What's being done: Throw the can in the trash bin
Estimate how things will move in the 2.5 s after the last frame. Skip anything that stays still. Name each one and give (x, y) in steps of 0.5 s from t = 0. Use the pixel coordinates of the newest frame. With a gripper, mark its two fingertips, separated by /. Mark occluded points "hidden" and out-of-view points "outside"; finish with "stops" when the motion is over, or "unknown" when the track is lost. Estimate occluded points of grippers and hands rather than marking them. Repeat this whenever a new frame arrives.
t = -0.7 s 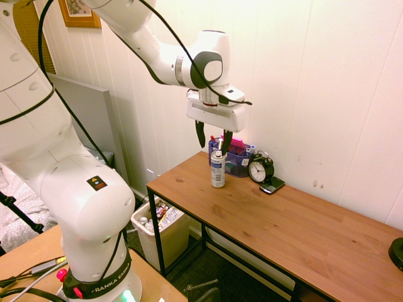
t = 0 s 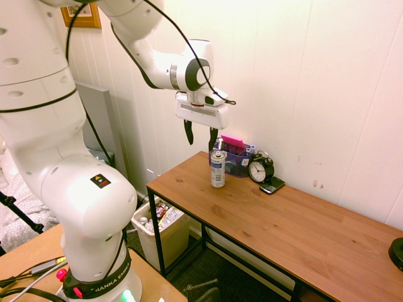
white and blue can: (218, 170) (218, 170) (218, 170) (215, 165) (207, 153) (166, 128)
gripper: (211, 152)/(194, 145) (216, 161)/(200, 155) (224, 166)/(209, 160) (226, 167)/(213, 162) (212, 150)/(204, 148) (169, 121)/(160, 120)

